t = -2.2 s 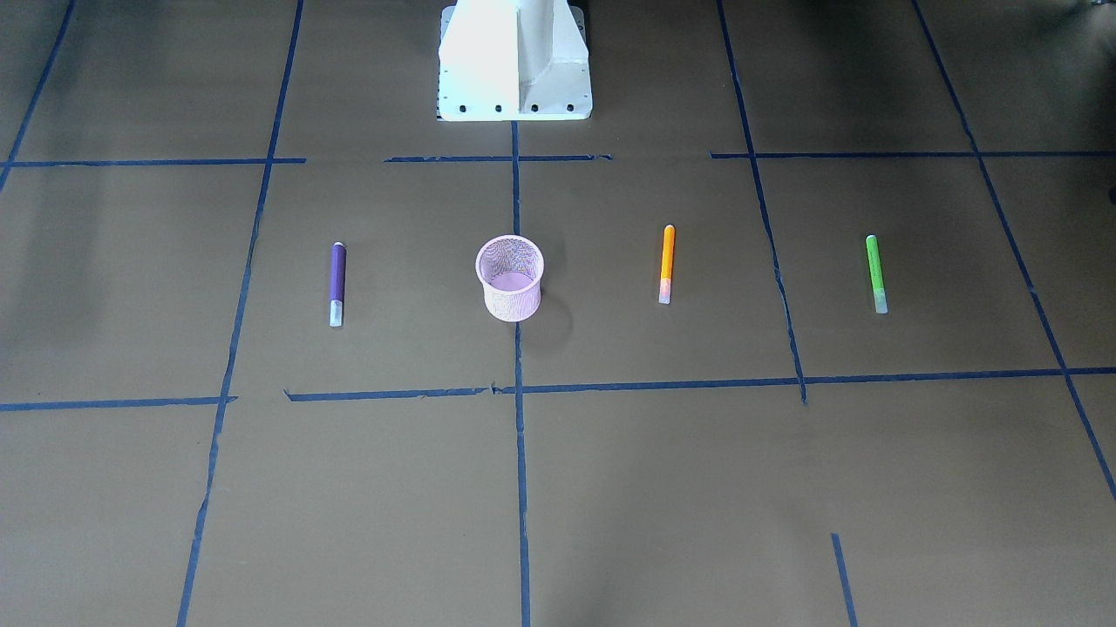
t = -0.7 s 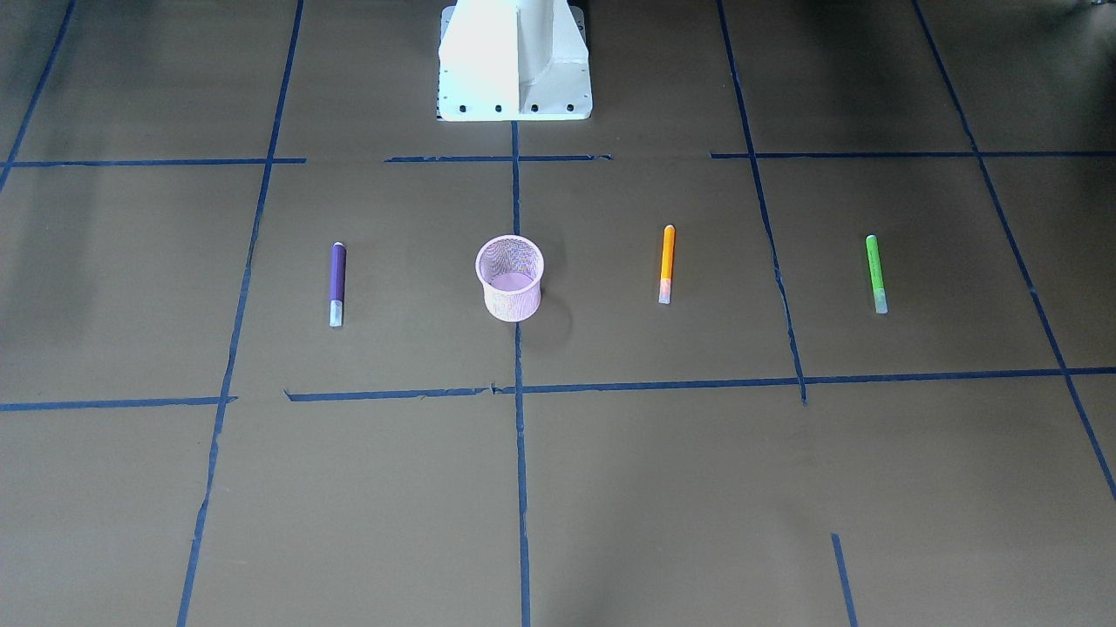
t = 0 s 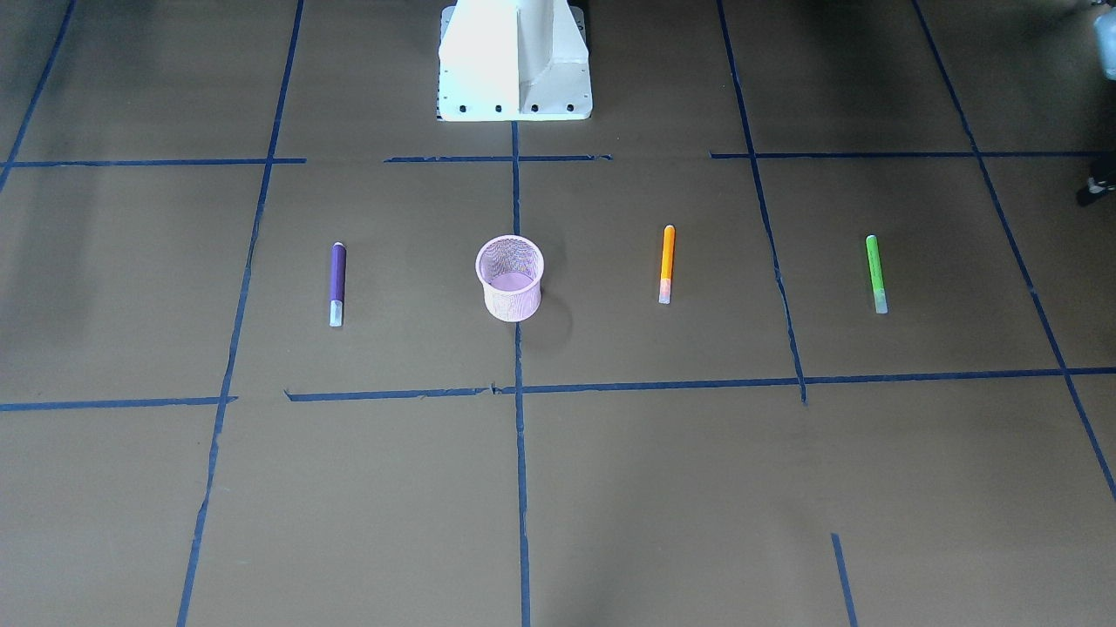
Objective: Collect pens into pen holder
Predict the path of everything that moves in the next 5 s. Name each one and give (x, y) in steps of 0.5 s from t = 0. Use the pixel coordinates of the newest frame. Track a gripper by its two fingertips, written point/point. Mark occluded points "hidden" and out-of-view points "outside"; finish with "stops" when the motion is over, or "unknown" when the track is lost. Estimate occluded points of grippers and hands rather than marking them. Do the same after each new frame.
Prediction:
green pen: (875, 273) (875, 273) (875, 273) (875, 273) (875, 273) (863, 268) (841, 258) (819, 247) (757, 243) (655, 245) (553, 248)
robot's left gripper: outside/(1081, 202) (1013, 243)/(954, 229) (944, 283)/(887, 275) (907, 290)/(851, 282) (896, 286)/(852, 279) (887, 285)/(861, 281) (876, 283)/(866, 281) (847, 273)/(836, 269) (733, 238)/(722, 232) (611, 228)/(599, 221) (520, 240)/(507, 234)

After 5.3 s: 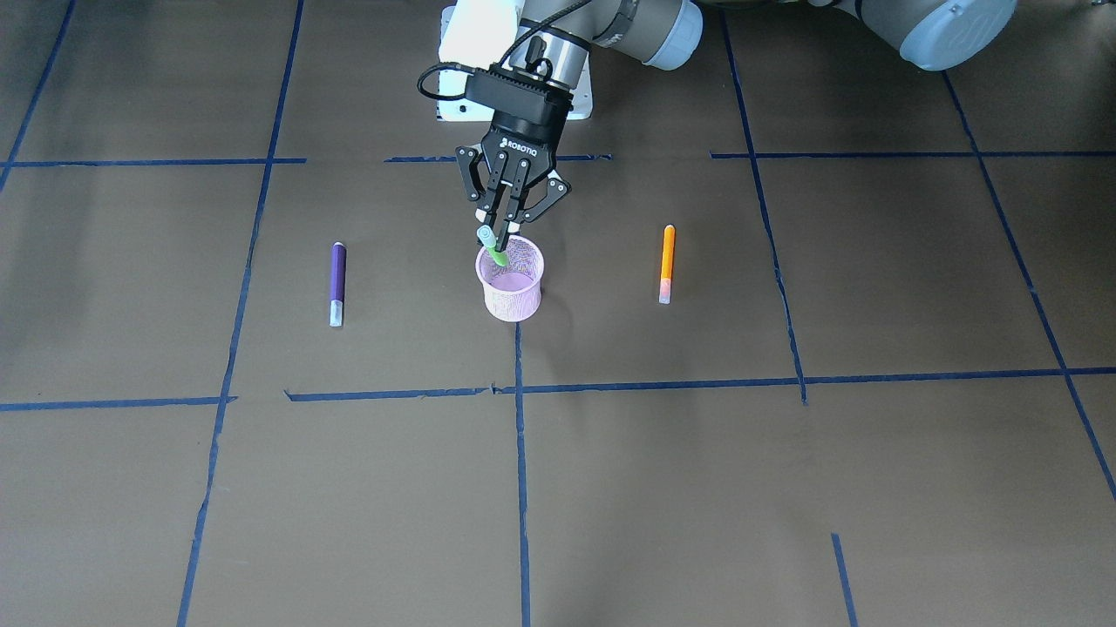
green pen: (493, 249) (498, 255) (502, 261) (509, 272) stops
robot's left gripper: (497, 249)/(484, 245) (504, 250)/(492, 246) (507, 239)/(475, 227) (531, 237)/(469, 216) (604, 273)/(540, 257) (615, 265)/(553, 250) (616, 263)/(555, 249) stops

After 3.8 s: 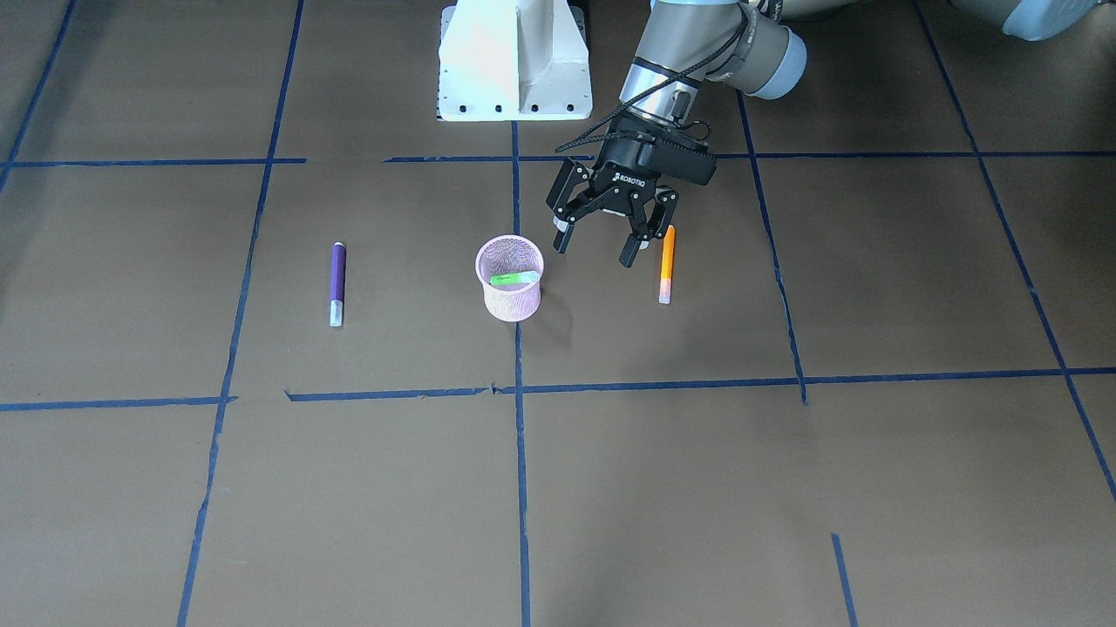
yellow pen: hidden hidden hidden hidden hidden hidden hidden hidden (345, 240) (389, 249) (443, 259)
robot's left gripper: (621, 264)/(560, 251) (622, 265)/(562, 251) (622, 264)/(562, 251) (622, 264)/(562, 252) (622, 264)/(562, 251) (621, 262)/(561, 249) (620, 261)/(561, 248) (622, 262)/(562, 249) (642, 260)/(583, 248) (679, 253)/(624, 238) (685, 247)/(631, 231)
robot's right gripper: outside outside outside outside outside outside outside (70, 267)/(59, 271) (301, 252)/(291, 256) (457, 245)/(447, 249) (493, 260)/(483, 263)

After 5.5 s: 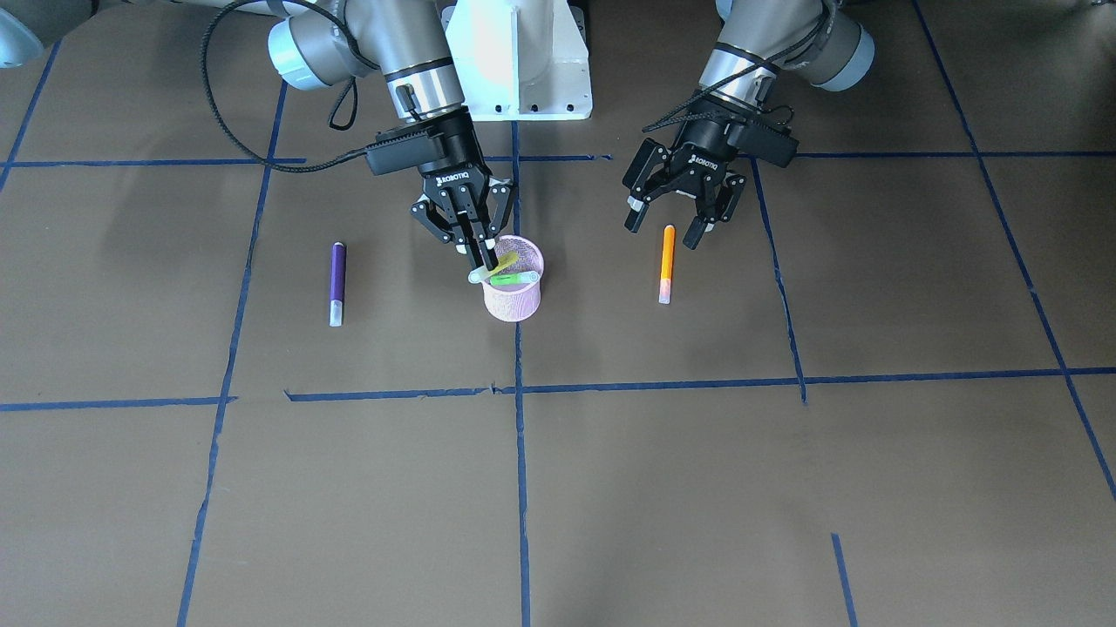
orange pen: (666, 263) (666, 263) (666, 263) (666, 263) (666, 263) (666, 263) (666, 263) (666, 263) (668, 262) (664, 259) (614, 241)
robot's left gripper: (685, 247)/(631, 231) (687, 249)/(634, 235) (707, 261)/(645, 255) (713, 270)/(653, 262) (701, 269)/(642, 263) (697, 276)/(639, 270) (690, 282)/(649, 277) (686, 283)/(654, 279) (678, 280)/(655, 277) (670, 278)/(660, 276) (642, 251)/(631, 249)
robot's right gripper: (497, 268)/(486, 270) (522, 243)/(478, 253) (516, 202)/(452, 223) (453, 185)/(393, 206) (405, 168)/(345, 188) (391, 171)/(332, 189) (390, 173)/(332, 190) (393, 172)/(335, 189) (394, 170)/(335, 188) stops

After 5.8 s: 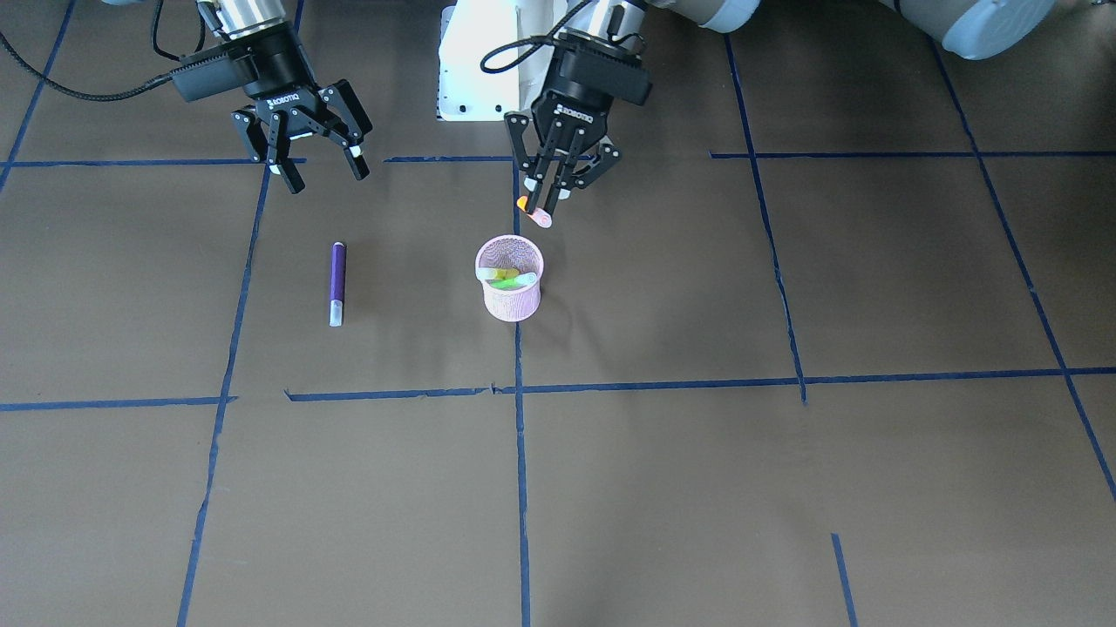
orange pen: (534, 211) (525, 239) (517, 262) (509, 268) stops
robot's left gripper: (544, 218)/(531, 214) (533, 242)/(520, 239) (532, 265)/(516, 263) (549, 243)/(484, 227) (553, 224)/(486, 199) (592, 229)/(531, 210) (597, 226)/(537, 207) (599, 228)/(539, 209) (600, 228)/(540, 210) (606, 230)/(546, 212) (623, 231)/(565, 213)
robot's right gripper: (363, 177)/(304, 191) (357, 190)/(298, 201) (355, 194)/(296, 204) (350, 204)/(293, 210) (332, 238)/(274, 238) (355, 253)/(288, 252) (356, 291)/(294, 294) (366, 295)/(319, 299) (363, 290)/(337, 292) (354, 292)/(334, 293) (349, 294)/(338, 294)

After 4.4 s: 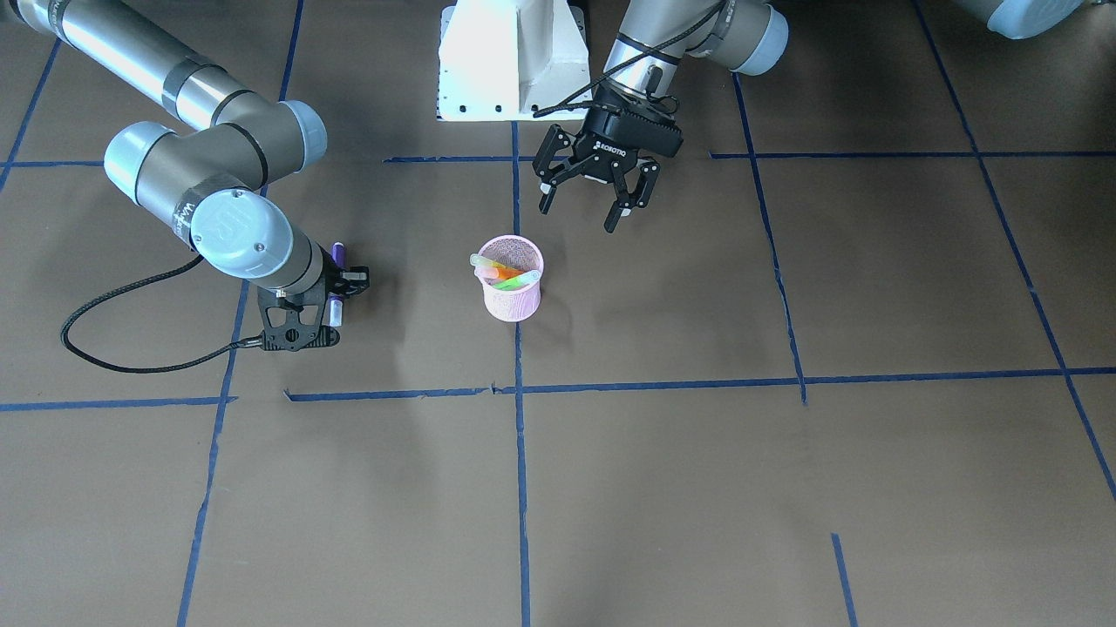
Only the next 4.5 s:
purple pen: (337, 284) (346, 274) (356, 265) (375, 255) (419, 246) (463, 237) (488, 244) (497, 265) (505, 260) (511, 251)
robot's left gripper: (604, 229)/(544, 212) (621, 231)/(564, 213) (626, 231)/(569, 212) (624, 226)/(566, 205) (628, 226)/(572, 205) (644, 232)/(587, 214) (651, 237)/(593, 218) (684, 261)/(623, 242) (792, 311)/(725, 294) (927, 328)/(851, 313)
robot's right gripper: (355, 292)/(334, 293) (350, 294)/(338, 294) (357, 287)/(345, 287) (383, 255)/(370, 255) (447, 228)/(434, 229) (488, 226)/(474, 227) (497, 244)/(484, 244) (506, 242)/(486, 242) (498, 193)/(434, 201) (382, 224)/(309, 230)

